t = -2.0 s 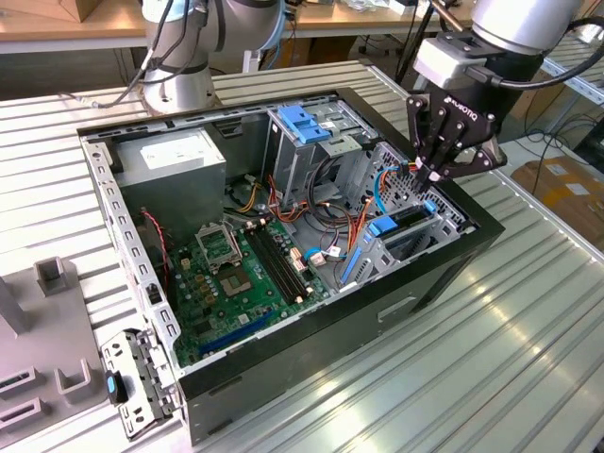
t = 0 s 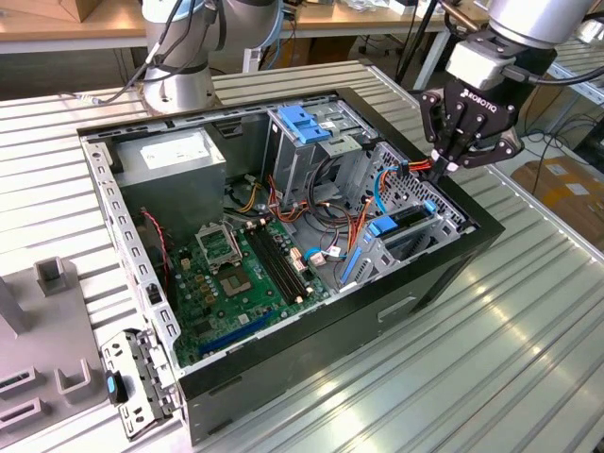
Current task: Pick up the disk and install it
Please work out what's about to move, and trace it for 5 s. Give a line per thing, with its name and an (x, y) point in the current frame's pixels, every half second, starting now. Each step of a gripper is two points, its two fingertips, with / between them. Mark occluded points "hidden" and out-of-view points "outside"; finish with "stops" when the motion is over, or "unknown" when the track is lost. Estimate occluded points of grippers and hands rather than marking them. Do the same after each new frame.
gripper: (437, 176)/(438, 176) (440, 174)/(440, 175) (440, 174)/(440, 175) (440, 174)/(440, 175) (440, 174)/(441, 174) (442, 174)/(442, 174) (443, 173)/(443, 174) (445, 172)/(446, 173) (449, 170)/(449, 170) (450, 168)/(451, 168) (451, 165)/(451, 165)

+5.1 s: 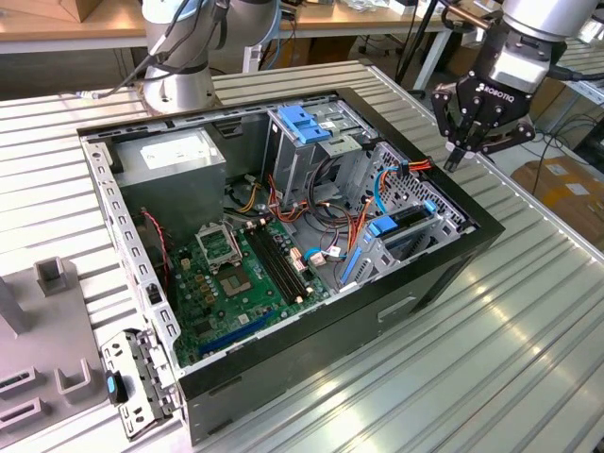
gripper: (451, 164)/(451, 165) (450, 163)/(450, 163) (448, 162)/(449, 162) (441, 156)/(441, 156) (434, 154)/(435, 154) (429, 154)/(439, 157) (429, 155)/(438, 157) (430, 156)/(439, 157) (430, 158)/(440, 159) (427, 160)/(441, 161) (426, 161)/(440, 162)

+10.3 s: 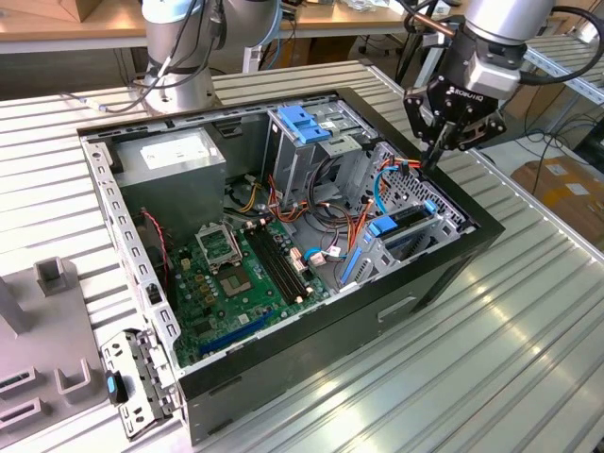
black SATA power connector: (425, 167) (423, 169) (421, 170) (420, 171) (419, 172) (416, 172) (412, 173) stops
gripper: (425, 162)/(430, 163) (423, 163)/(428, 164) (422, 163)/(427, 165) (422, 164)/(426, 166) (422, 165)/(426, 167) (420, 165)/(424, 168) (415, 168)/(419, 170) stops

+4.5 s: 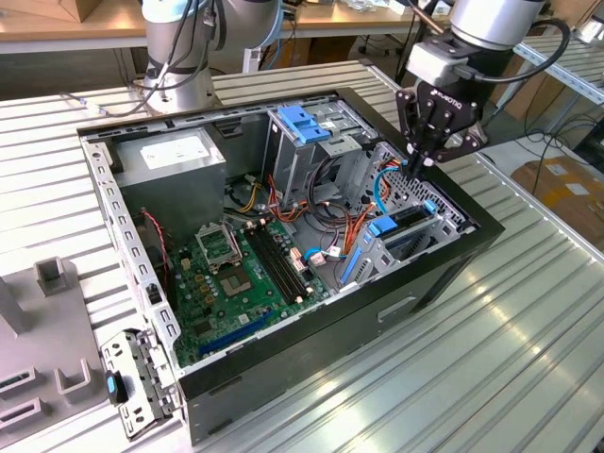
black SATA power connector: (410, 175) (409, 175) (411, 178) (412, 183) (412, 186) (412, 190) (412, 193) (412, 196) (412, 199) stops
gripper: (414, 169)/(417, 172) (413, 170)/(417, 172) (415, 172)/(418, 175) (418, 177)/(422, 180) (414, 179)/(418, 182) (415, 184)/(418, 187) (416, 189)/(419, 192) (416, 191)/(419, 194) (415, 193)/(419, 197) stops

